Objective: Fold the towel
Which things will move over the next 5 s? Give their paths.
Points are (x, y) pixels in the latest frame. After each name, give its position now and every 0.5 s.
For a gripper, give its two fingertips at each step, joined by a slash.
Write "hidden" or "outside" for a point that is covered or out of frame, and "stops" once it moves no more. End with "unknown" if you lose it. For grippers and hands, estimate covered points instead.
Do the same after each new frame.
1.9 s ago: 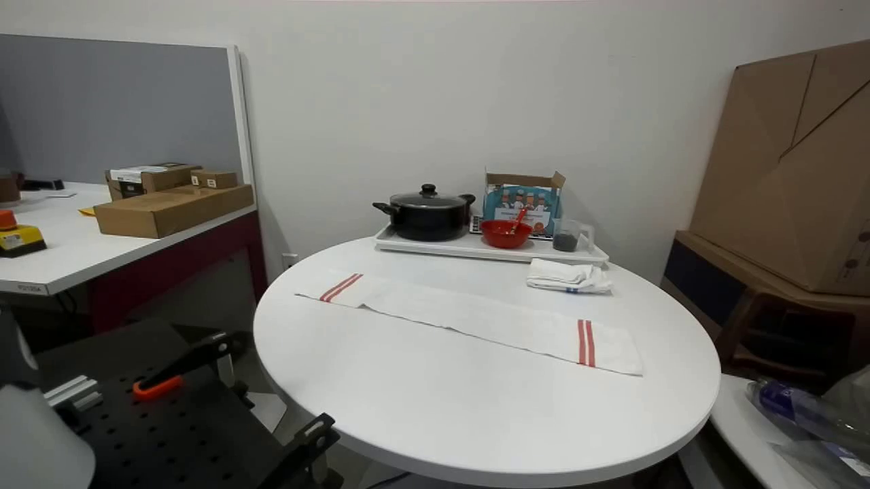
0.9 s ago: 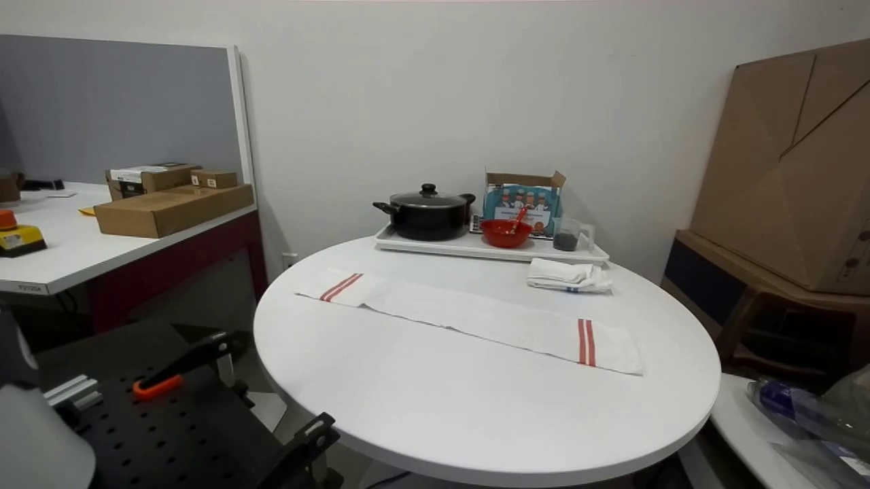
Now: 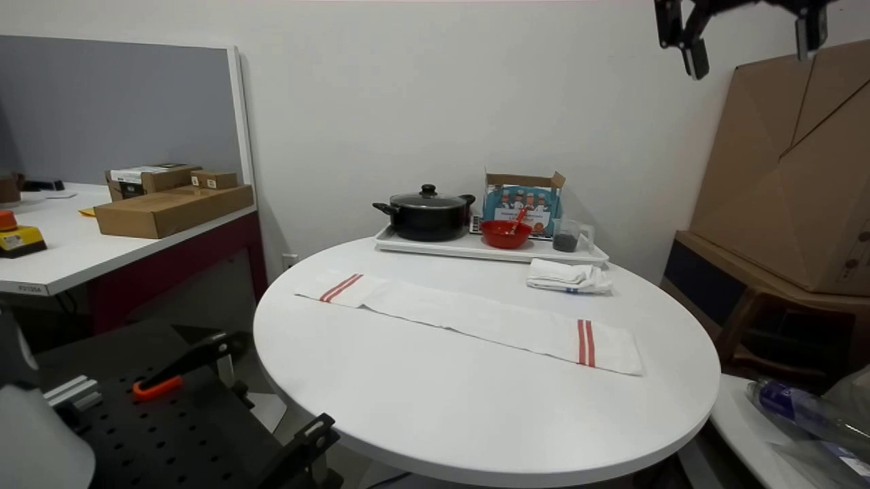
white towel with red stripes: (473, 316) (473, 316) (473, 316) (473, 316) (473, 316) (473, 316) (473, 316) (473, 316) (475, 316) (489, 318) (516, 320)
gripper: (804, 58)/(705, 78) (788, 179)/(708, 178) (708, 232)/(644, 224) (727, 288)/(652, 275) (730, 310)/(657, 297) (678, 335)/(618, 320) (656, 341)/(626, 333) (657, 355)/(611, 341) (639, 361)/(621, 355) (634, 345)/(628, 342) (685, 291)/(678, 288)

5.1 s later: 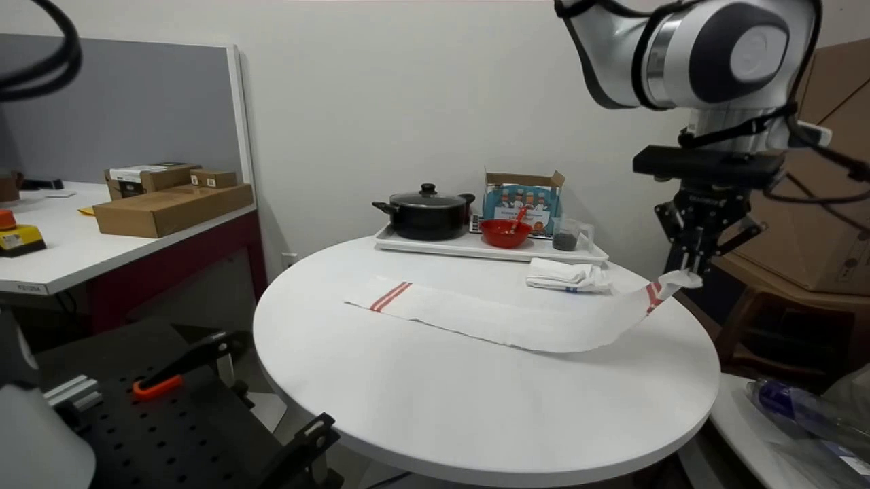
white towel with red stripes: (519, 321) (499, 307) (480, 293) (461, 285) (453, 286) (468, 282) (488, 278) (476, 287) (464, 295) (453, 301) (449, 300)
gripper: (694, 280)/(687, 278) (668, 219)/(661, 218) (532, 193)/(528, 192) (450, 180)/(446, 179) (441, 192)/(437, 191) (477, 183)/(473, 182) (510, 169)/(507, 169) (469, 186)/(465, 186) (464, 209)/(460, 209) (433, 232)/(430, 232) (417, 238)/(414, 238)

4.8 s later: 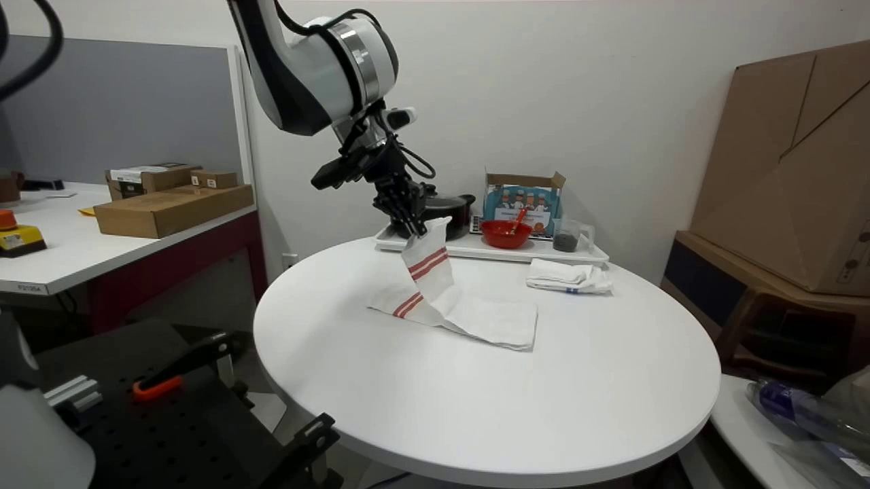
gripper: (423, 235)/(420, 235) (407, 242)/(404, 242) (395, 246)/(384, 245) (412, 239)/(392, 236) (515, 228)/(482, 226) (550, 289)/(502, 276) (575, 307)/(527, 289) (605, 288)/(555, 273) (585, 311)/(537, 297) (573, 333)/(525, 317) (559, 340)/(513, 323)

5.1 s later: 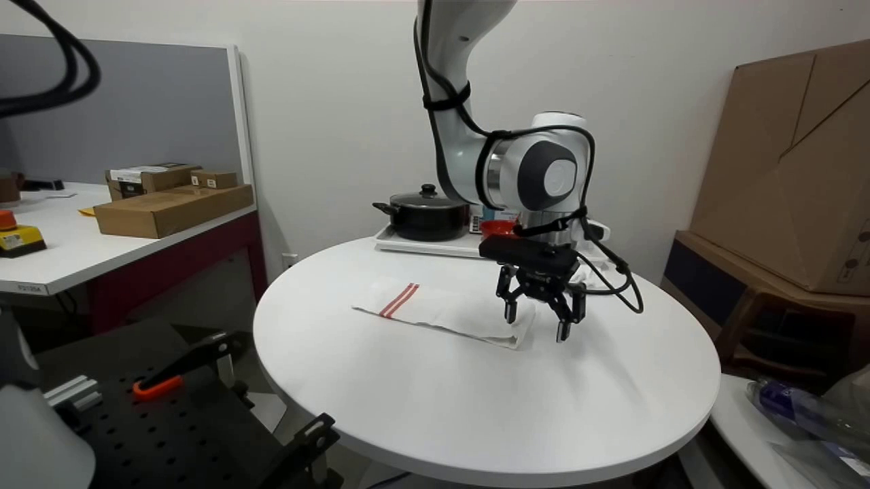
white towel with red stripes: (446, 312) (446, 312) (447, 314) (476, 322) (509, 330) (505, 317) (473, 296) (456, 305) (438, 314) (424, 320) (420, 322)
gripper: (558, 340)/(513, 323) (548, 350)/(511, 335) (531, 346)/(516, 340) (541, 345)/(536, 343) (604, 336)/(598, 333) (554, 281)/(549, 280) (455, 237)/(451, 236) (451, 245)/(447, 244) (425, 265)/(421, 264) (411, 276)/(388, 274) (441, 253)/(396, 253)

